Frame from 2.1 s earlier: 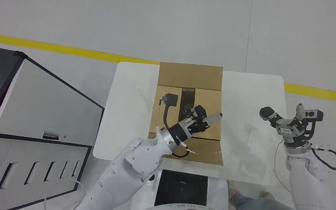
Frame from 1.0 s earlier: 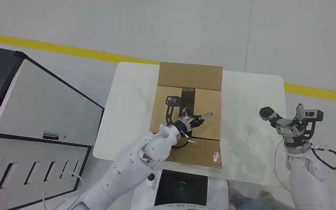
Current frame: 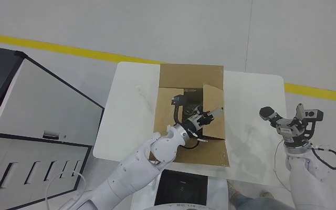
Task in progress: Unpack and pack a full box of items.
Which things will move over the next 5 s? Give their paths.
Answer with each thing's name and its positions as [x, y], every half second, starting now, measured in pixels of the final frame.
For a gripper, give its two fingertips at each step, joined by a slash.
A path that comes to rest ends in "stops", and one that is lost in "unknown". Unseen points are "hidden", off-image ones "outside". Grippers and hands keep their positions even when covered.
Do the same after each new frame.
cardboard box: [190, 114] [190, 114] [190, 114] [190, 114] [190, 114] [192, 112] [195, 109] stops
robot's left gripper: [204, 109]/[223, 108] [217, 109]/[236, 107] [217, 109]/[236, 107] [217, 109]/[236, 107] [217, 109]/[236, 107] [217, 109]/[236, 107] [217, 109]/[236, 107] [217, 109]/[236, 107] [217, 109]/[236, 107] [215, 105]/[234, 103] [174, 94]/[189, 88]
robot's right gripper: [303, 104]/[263, 107] [266, 122]/[248, 114] [251, 130]/[242, 118] [225, 143]/[235, 122] [220, 136]/[233, 119] [229, 135]/[241, 121] [241, 129]/[250, 124] [241, 128]/[249, 129] [269, 115]/[265, 117] [294, 79]/[267, 81] [262, 90]/[249, 100]

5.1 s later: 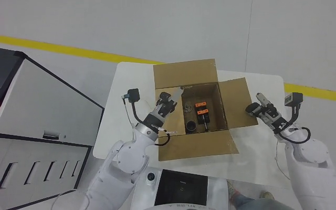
cardboard box: [195, 108] [192, 109] [187, 112] [183, 115] stops
orange and black vise: [203, 114] [202, 115] [199, 119] [196, 123] stops
black round cup: [191, 126] [190, 126] [184, 129] [179, 130] stops
robot's left gripper: [169, 95]/[182, 88] [165, 95]/[176, 87] [165, 95]/[176, 87] [165, 95]/[176, 87] [165, 95]/[176, 87] [147, 95]/[161, 86] [145, 97]/[160, 88] [145, 96]/[159, 88] [109, 34]/[114, 11] [111, 36]/[115, 15] [111, 36]/[115, 15]
robot's right gripper: [259, 93]/[248, 104] [236, 106]/[230, 116] [226, 115]/[222, 124] [225, 120]/[221, 130] [233, 100]/[228, 110] [212, 96]/[206, 107] [207, 101]/[201, 112] [207, 101]/[201, 112] [170, 105]/[175, 114] stops

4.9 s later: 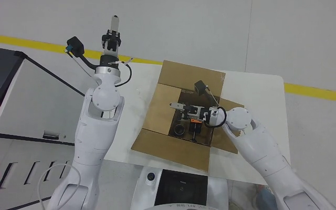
robot's left gripper: [111, 36]/[115, 15] [111, 36]/[115, 15] [111, 36]/[115, 15] [106, 35]/[110, 19] [111, 45]/[115, 29] [133, 64]/[143, 54] [133, 64]/[143, 54] [133, 64]/[143, 54] [133, 64]/[143, 54] [107, 59]/[108, 43] [107, 59]/[108, 43]
robot's right gripper: [171, 104]/[175, 113] [171, 104]/[175, 113] [171, 104]/[175, 113] [169, 105]/[173, 112] [171, 106]/[176, 113] [173, 107]/[180, 116] [173, 107]/[180, 116] [173, 107]/[180, 116] [173, 107]/[180, 116] [172, 107]/[180, 116] [161, 106]/[172, 114]

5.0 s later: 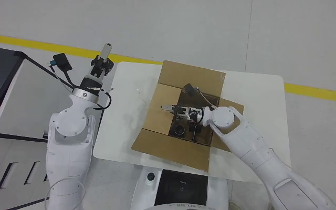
robot's right gripper: [161, 106]/[172, 114] [153, 97]/[164, 103] [146, 91]/[159, 97] [134, 93]/[143, 97] [130, 96]/[144, 102] [142, 76]/[152, 83] [183, 82]/[187, 87] [225, 69]/[226, 69] [193, 60]/[193, 66] [164, 101]/[176, 110] [165, 109]/[179, 117]

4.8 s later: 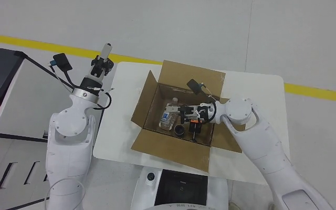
clear plastic water bottle: [169, 114] [169, 114] [169, 114] [169, 114] [169, 114] [168, 114] [168, 114] [166, 113] [165, 113] [165, 111] [164, 109]
robot's right gripper: [165, 109]/[179, 117] [167, 108]/[180, 116] [168, 116]/[176, 122] [170, 111]/[179, 116] [167, 114]/[176, 118] [166, 113]/[176, 116] [163, 112]/[177, 116] [158, 115]/[167, 117] [157, 112]/[170, 116] [159, 112]/[164, 114] [160, 108]/[165, 110]

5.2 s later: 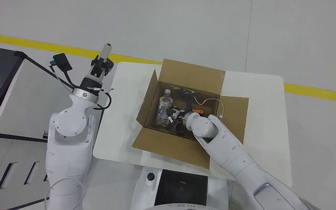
clear plastic water bottle: [164, 109] [169, 105] [170, 102] [167, 101] [167, 97] [175, 90] [182, 84] [186, 80] [188, 79] stops
robot's right gripper: [161, 107]/[166, 108] [167, 104]/[172, 105] [168, 103]/[173, 103] [164, 103]/[169, 103] [165, 98]/[170, 97] [181, 85]/[184, 85] [181, 84]/[185, 83] [187, 78]/[192, 77] stops

